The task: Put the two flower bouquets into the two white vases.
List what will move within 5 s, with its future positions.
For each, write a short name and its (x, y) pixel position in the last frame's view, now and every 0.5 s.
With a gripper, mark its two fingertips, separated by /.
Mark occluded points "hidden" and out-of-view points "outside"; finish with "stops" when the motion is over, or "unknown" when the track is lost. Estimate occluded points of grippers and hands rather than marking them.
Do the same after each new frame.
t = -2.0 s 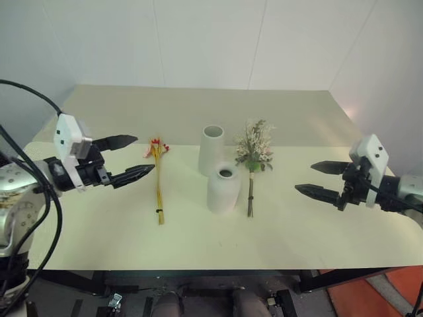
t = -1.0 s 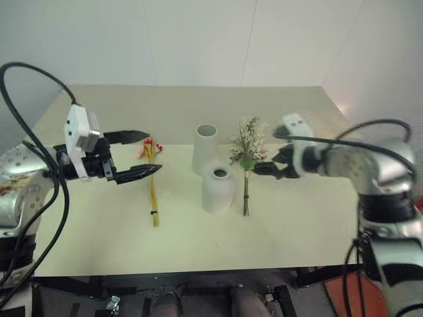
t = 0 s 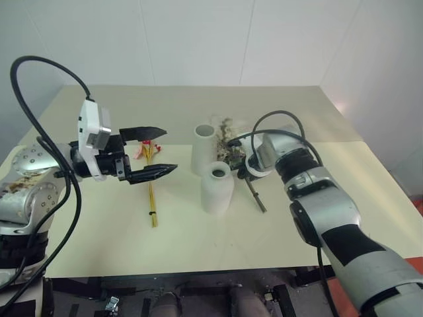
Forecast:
white and pink rose bouquet: (235, 157) (262, 63) (259, 23) (220, 33) (196, 36) (187, 36) (191, 34) (190, 50) (184, 73) (189, 81) (192, 81)
left gripper: (167, 132)/(178, 166) (165, 131)/(175, 163) (145, 127)/(165, 151) (151, 136)/(169, 162) (143, 131)/(159, 158) (140, 120)/(156, 145) (141, 117)/(155, 141) (139, 118)/(154, 140) (141, 117)/(155, 140) (145, 102)/(162, 123) (149, 113)/(167, 133)
right gripper: (243, 171)/(238, 175) (260, 106)/(253, 108) (245, 47)/(237, 46) (208, 58)/(199, 58) (190, 65)/(181, 66) (184, 66)/(176, 67) (191, 59)/(183, 61) (192, 77)/(183, 79) (206, 92)/(181, 102) (233, 82)/(205, 97) (259, 101)/(237, 118)

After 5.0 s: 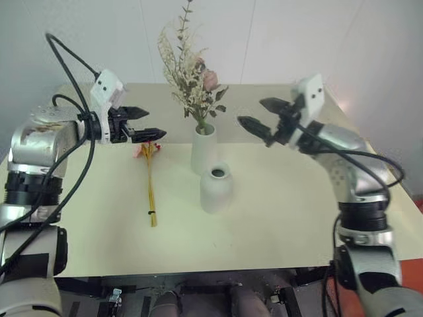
yellow wheat bouquet with red flowers: (149, 173) (149, 173) (150, 173) (150, 157) (148, 88) (199, 42) (236, 52) (250, 83) (255, 119) (256, 127) (256, 127)
left gripper: (149, 113)/(167, 133) (147, 149)/(163, 166) (145, 171)/(162, 179) (146, 161)/(152, 164) (145, 105)/(150, 108) (197, 48)/(207, 50) (230, 70)/(240, 72) (211, 107)/(223, 117) (165, 144)/(178, 166) (125, 152)/(142, 178) (138, 153)/(156, 178)
right gripper: (259, 101)/(237, 118) (295, 126)/(286, 150) (301, 135)/(296, 162) (306, 140)/(303, 167) (310, 146)/(305, 172) (308, 153)/(301, 179) (309, 157)/(302, 183) (308, 160)/(300, 186) (304, 163)/(297, 189) (298, 163)/(290, 187) (308, 154)/(298, 177)

